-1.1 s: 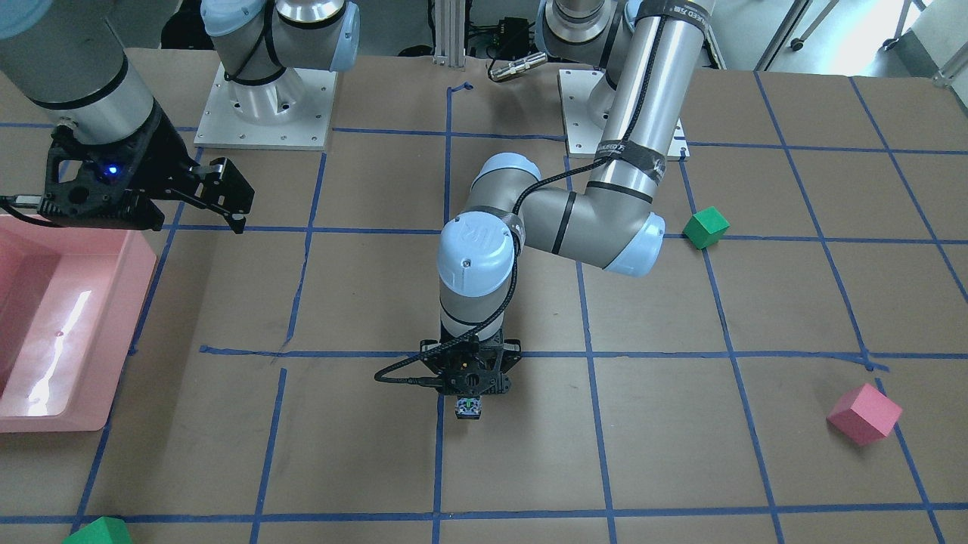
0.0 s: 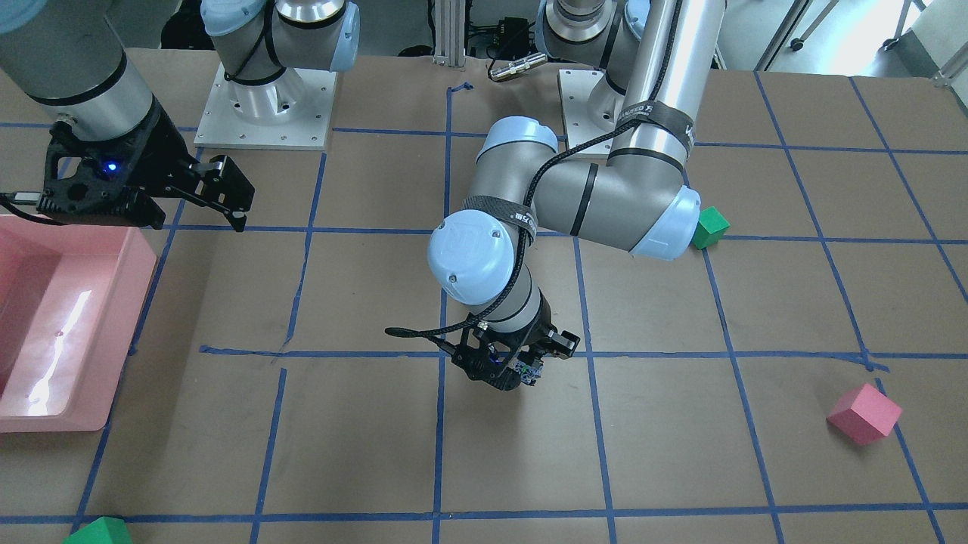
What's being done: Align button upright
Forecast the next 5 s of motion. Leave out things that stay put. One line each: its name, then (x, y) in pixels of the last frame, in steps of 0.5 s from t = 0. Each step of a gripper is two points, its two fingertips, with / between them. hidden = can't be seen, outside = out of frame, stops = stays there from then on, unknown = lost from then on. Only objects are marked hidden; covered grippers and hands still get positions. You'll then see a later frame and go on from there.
yellow-capped push button: (523, 366) (563, 351) (603, 336) (626, 339) (634, 356) (633, 367) (629, 372) (627, 373) (626, 373) (625, 373) (595, 367)
robot's left gripper: (561, 354)/(538, 344) (612, 341)/(595, 323) (628, 340)/(615, 320) (658, 344)/(653, 320) (667, 362)/(666, 337) (662, 380)/(662, 355) (657, 383)/(657, 359) (654, 384)/(654, 360) (654, 384)/(654, 360) (652, 384)/(652, 360) (607, 376)/(610, 352)

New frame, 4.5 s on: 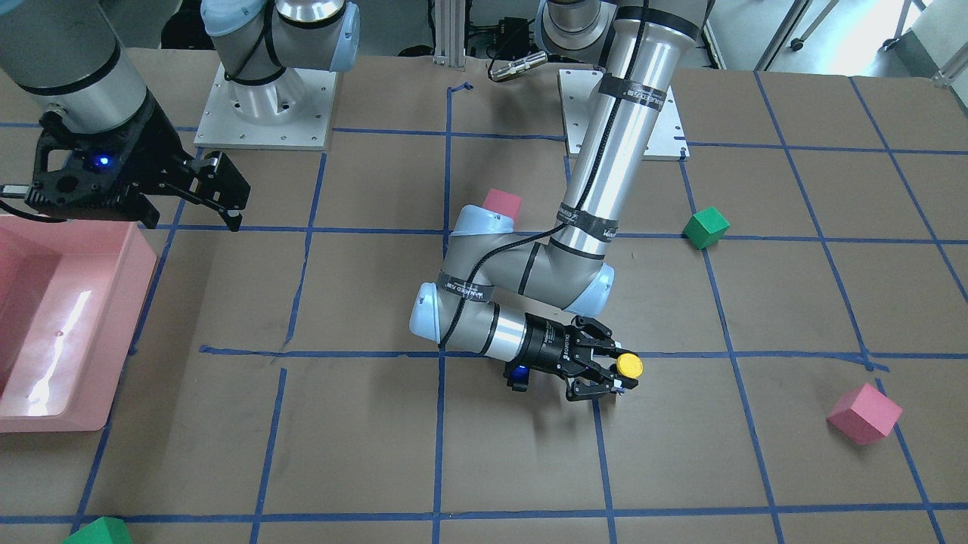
yellow-capped push button: (625, 373) (592, 367) (560, 360) (527, 354) (524, 356) stops
robot's left gripper: (651, 384)/(651, 360) (602, 375)/(605, 352) (553, 363)/(559, 342) (547, 364)/(553, 343) (545, 367)/(552, 343) (532, 373)/(544, 328) (581, 360)/(581, 311) (677, 356)/(641, 309) (697, 303)/(625, 274) (682, 230)/(599, 228) (709, 194)/(629, 203)

